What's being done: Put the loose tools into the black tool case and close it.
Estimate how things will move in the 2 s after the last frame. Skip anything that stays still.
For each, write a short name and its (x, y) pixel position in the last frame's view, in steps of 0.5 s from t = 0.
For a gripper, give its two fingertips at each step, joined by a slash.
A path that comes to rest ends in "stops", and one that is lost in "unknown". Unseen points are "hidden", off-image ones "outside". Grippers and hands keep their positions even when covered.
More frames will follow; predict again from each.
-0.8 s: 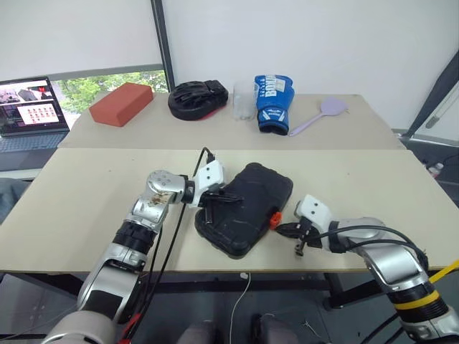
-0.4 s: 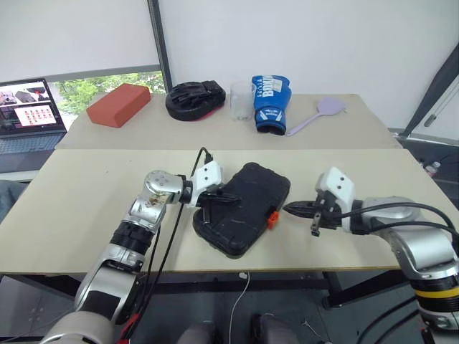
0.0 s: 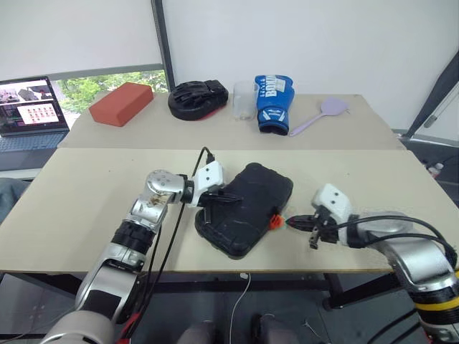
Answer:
black tool case with orange latch: (244, 210) (244, 210) (240, 209) (237, 208) (232, 206)
right gripper: (285, 222)/(285, 220) (277, 229)/(277, 227) (273, 225)/(273, 223) (270, 222)/(270, 220) (266, 216)/(266, 214)

